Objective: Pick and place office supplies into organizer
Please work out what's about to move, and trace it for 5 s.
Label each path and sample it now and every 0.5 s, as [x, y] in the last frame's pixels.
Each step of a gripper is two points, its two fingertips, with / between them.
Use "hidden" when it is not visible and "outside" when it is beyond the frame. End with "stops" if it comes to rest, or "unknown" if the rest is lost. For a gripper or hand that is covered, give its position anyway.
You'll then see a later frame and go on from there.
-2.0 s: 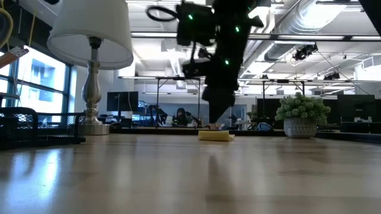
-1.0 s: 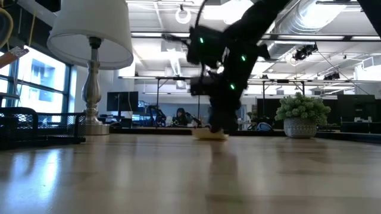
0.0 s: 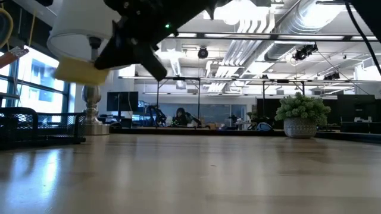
yellow sticky note pad: [82, 72] [60, 78] [63, 89] [57, 84] [54, 98] [48, 104] [47, 129] [46, 134] stops
robot's right gripper: [98, 67]/[98, 67] [81, 75]/[81, 75] [83, 86]/[83, 86] [78, 83]/[78, 83] [72, 95]/[72, 95] [73, 99]/[72, 96] [73, 101]/[69, 92] [95, 40]/[95, 39] [148, 59]/[148, 59] [169, 16]/[169, 16] [184, 26]/[184, 26]

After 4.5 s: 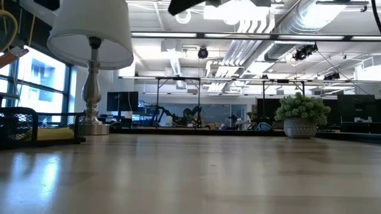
robot's left gripper: outside outside outside [72, 9]/[72, 9] [76, 21]/[76, 21] [79, 29]/[79, 29] [73, 14]/[73, 14] [73, 18]/[73, 18] [76, 25]/[76, 25] [75, 31]/[75, 31] [76, 32]/[75, 32]
robot's right gripper: [169, 16]/[169, 16] [184, 26]/[184, 26] [231, 33]/[231, 33] [282, 63]/[282, 63] [290, 74]/[290, 74] [291, 81]/[291, 81] [291, 81]/[291, 81] [290, 71]/[290, 71] [297, 53]/[297, 53] stops

